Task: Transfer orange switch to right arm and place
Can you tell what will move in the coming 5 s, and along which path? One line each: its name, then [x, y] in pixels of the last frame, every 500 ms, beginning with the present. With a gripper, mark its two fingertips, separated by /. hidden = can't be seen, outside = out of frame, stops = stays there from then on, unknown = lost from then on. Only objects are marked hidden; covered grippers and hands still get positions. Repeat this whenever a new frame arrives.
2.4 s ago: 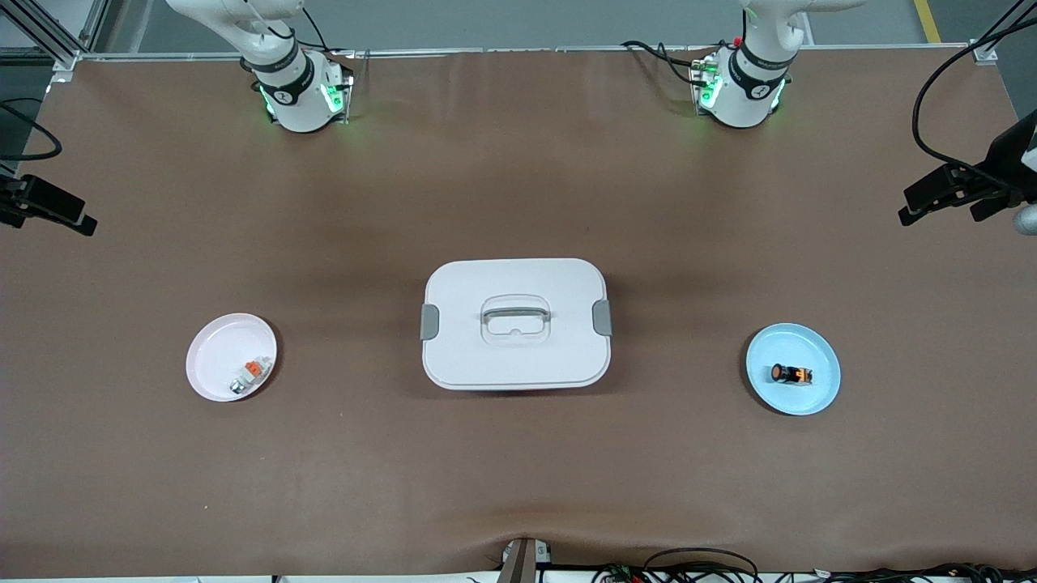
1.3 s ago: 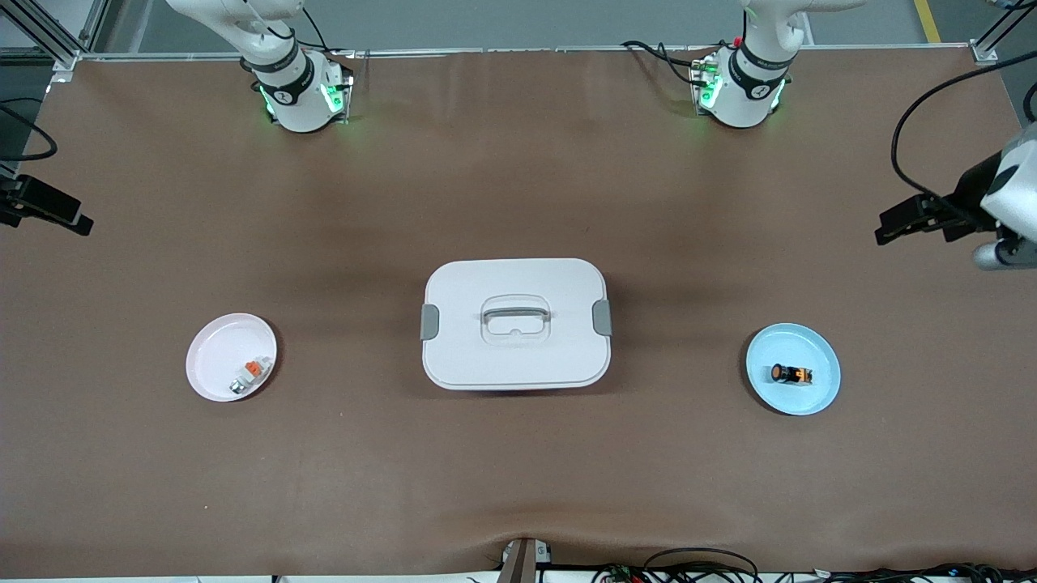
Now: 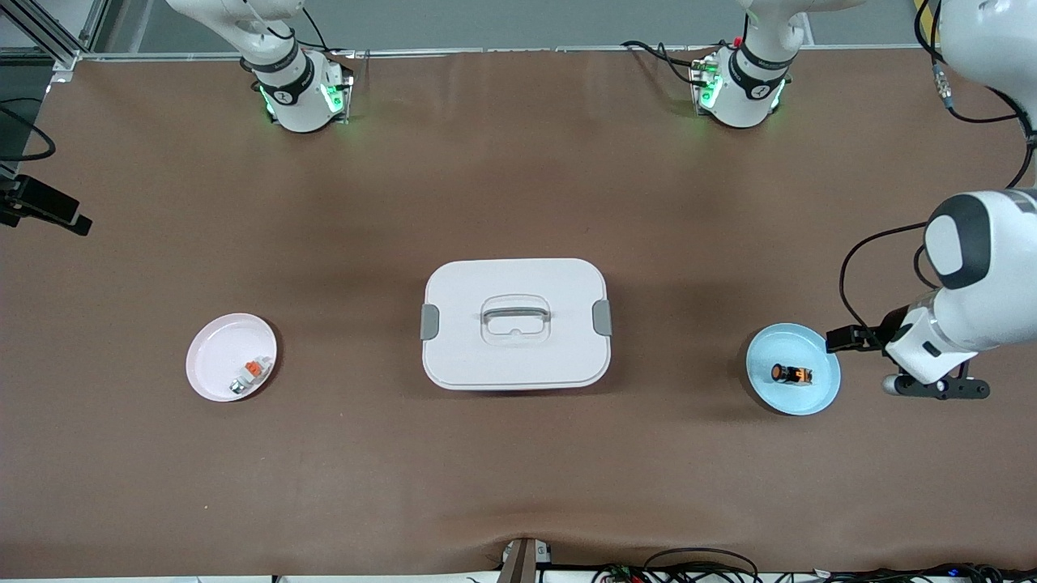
black and orange switch: [791, 374] [791, 374] [791, 374] [791, 374] [791, 374] [791, 374] [791, 374] [790, 374] [791, 372] [800, 369] [810, 364]
robot's left gripper: [831, 348]/[883, 350] [794, 369]/[838, 371] [794, 372]/[837, 377] [785, 371]/[827, 375] [777, 373]/[819, 378] [776, 377]/[817, 382] [772, 377]/[813, 382] [767, 377]/[808, 381] [772, 378]/[802, 381] [775, 380]/[806, 382] [793, 369]/[825, 367]

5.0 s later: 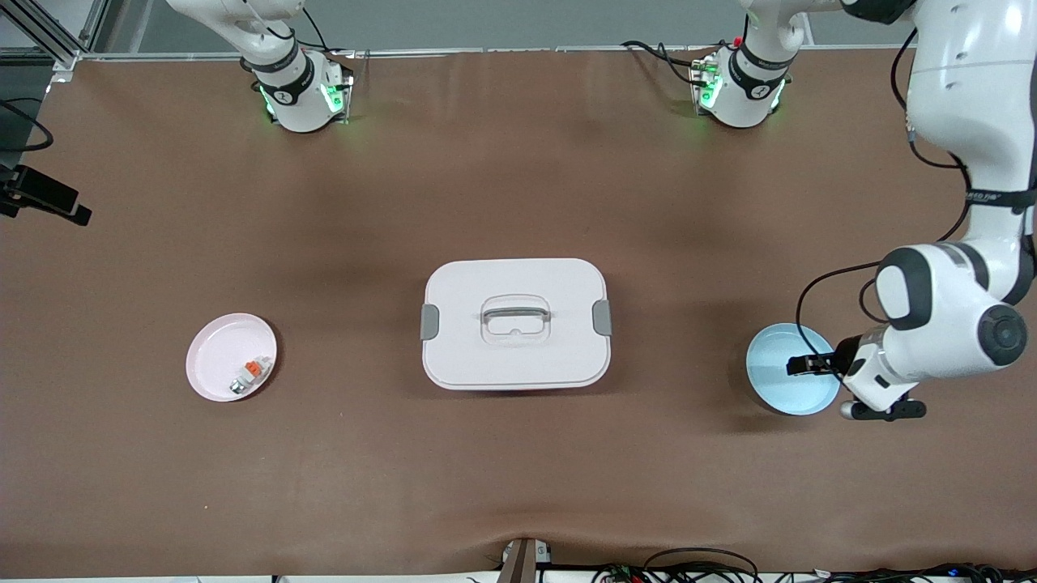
black and orange switch: [809, 366] [820, 317] [813, 270] [767, 231] [681, 219] [610, 223] [538, 226] [488, 227] [466, 223] [457, 216] [456, 213]
robot's left gripper: [792, 370]/[824, 369] [809, 329]/[837, 315] [802, 281]/[822, 257] [752, 253]/[764, 222] [668, 241]/[678, 206] [584, 238]/[595, 199] [518, 253]/[528, 213] [465, 253]/[477, 216] [450, 248]/[463, 211] [448, 240]/[460, 203] [447, 239]/[459, 202]
robot's right gripper: [20, 211]/[86, 218] [3, 209]/[69, 218] outside/[60, 218] [7, 204]/[66, 222] [96, 222]/[138, 222] [177, 230]/[211, 216] [263, 198]/[293, 190] [367, 193]/[399, 191] [384, 205]/[417, 205] [410, 207]/[443, 209] [413, 203]/[446, 206]

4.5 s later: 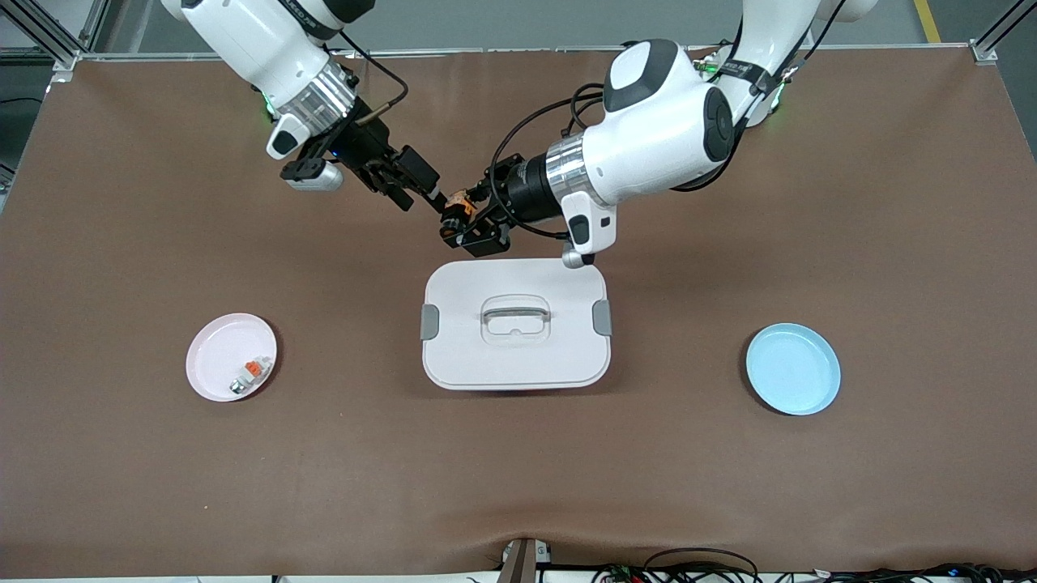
black and orange switch: [457, 215] [456, 213] [456, 214] [456, 214] [452, 212] [452, 212] [452, 212] [452, 212] [451, 212] [433, 217] [356, 237]
robot's left gripper: [448, 240]/[460, 203] [447, 238]/[459, 201] [447, 239]/[459, 202] [446, 239]/[459, 202] [443, 236]/[456, 199] [443, 235]/[456, 199] [442, 234]/[455, 198] [442, 234]/[456, 198] [443, 238]/[461, 191] [443, 235]/[461, 186] [498, 218]/[520, 170]
robot's right gripper: [411, 207]/[444, 209] [413, 202]/[446, 205] [380, 185]/[420, 187] [391, 186]/[429, 188] [422, 207]/[461, 210] [426, 211]/[465, 215] [445, 212]/[466, 214] [447, 212]/[466, 214] [447, 213]/[466, 215] [440, 214]/[461, 213] [356, 234]/[380, 223]

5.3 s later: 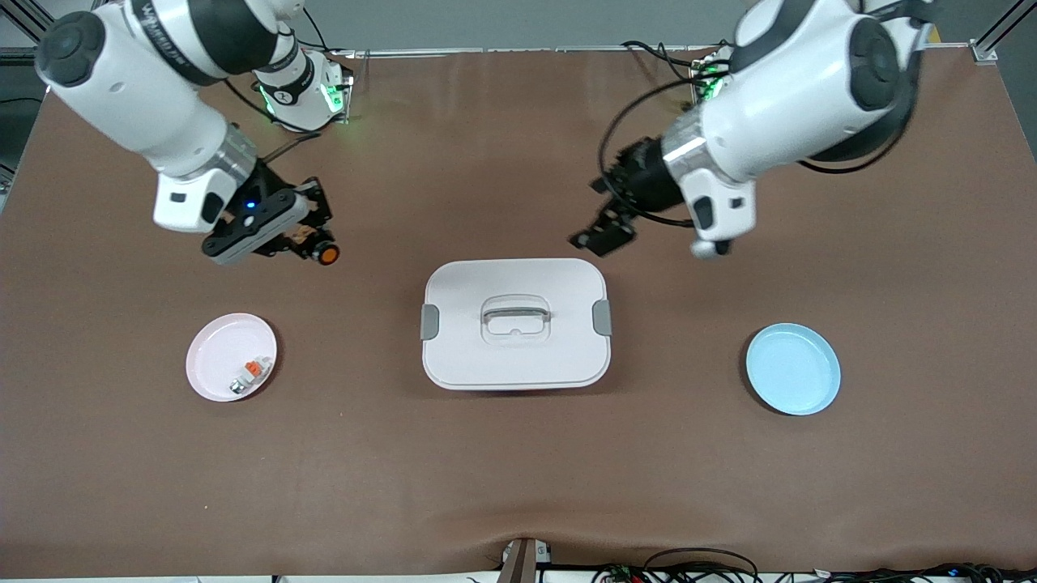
black and orange switch: [316, 248] [249, 271] [226, 297] [218, 321] [214, 336] [216, 340] [220, 342] [223, 344] stops
robot's left gripper: [579, 244]/[598, 193] [732, 292]/[752, 242] [837, 273]/[866, 231] [902, 270]/[939, 236] [991, 245]/outside [952, 242]/[1017, 229] [910, 222]/[980, 216] [906, 207]/[974, 201] [908, 211]/[977, 204] [902, 229]/[970, 223] [898, 239]/[964, 233]
robot's right gripper: [304, 254]/[328, 239] [237, 280]/[256, 261] [210, 318]/[226, 298] [204, 341]/[217, 321] [202, 347]/[216, 328] [210, 353]/[223, 335] [212, 353]/[224, 336] [216, 355]/[227, 337] [219, 358]/[232, 340] [206, 365]/[230, 328] [167, 358]/[194, 319]

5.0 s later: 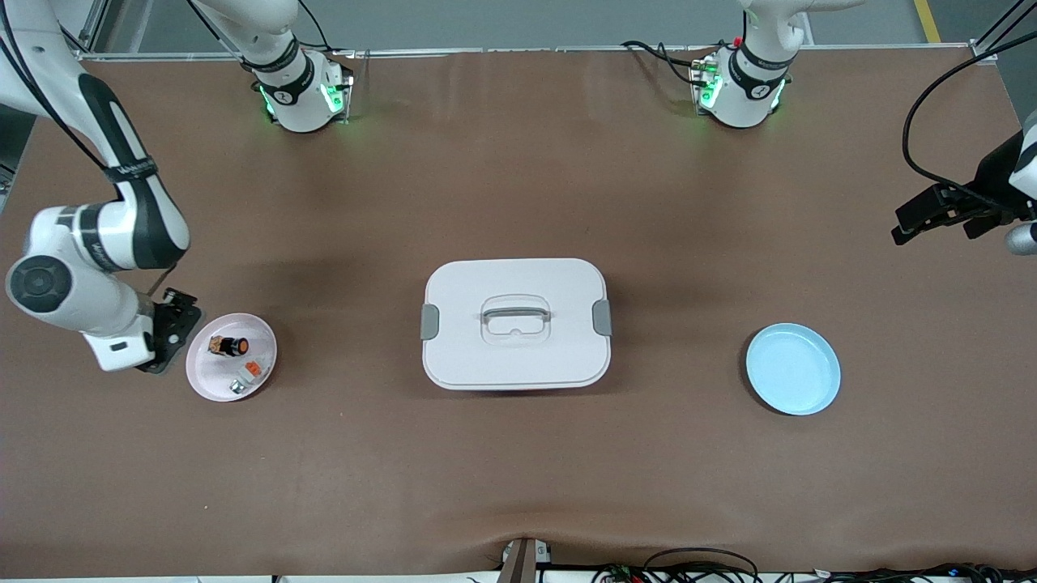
robot's right gripper: [162, 357]/[190, 317] [74, 320]/[113, 278] [19, 301]/[72, 262] [17, 273]/[78, 244] outside/[40, 217] outside/[15, 185] outside/[20, 166] outside/[35, 169] outside/[37, 174] outside/[52, 190] outside/[57, 218]

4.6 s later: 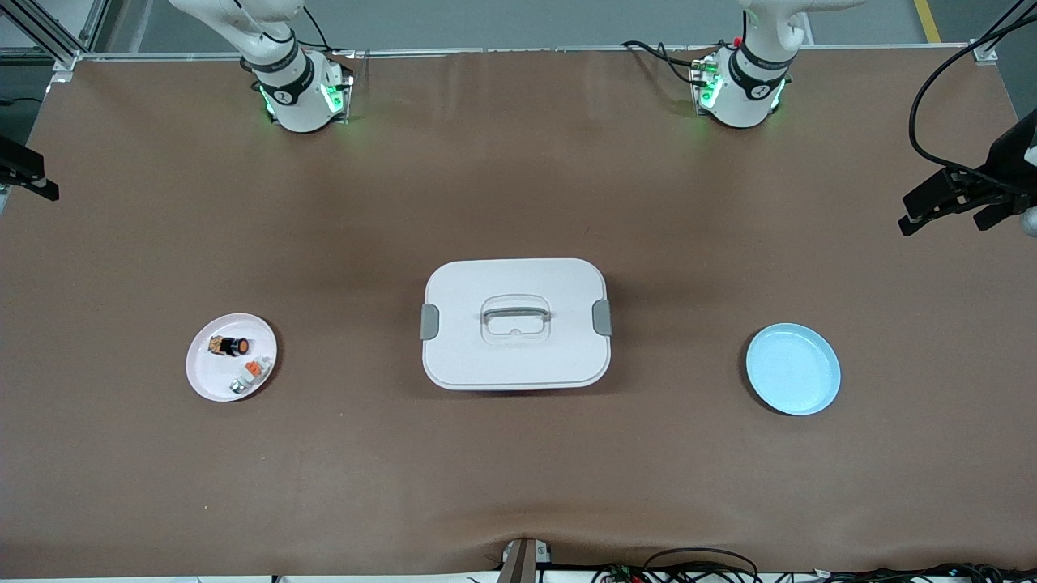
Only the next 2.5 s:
robot's right gripper: outside/[54, 195] outside/[58, 220] outside/[62, 231] outside/[73, 232] [19, 237]/[87, 233] [19, 237]/[87, 233]

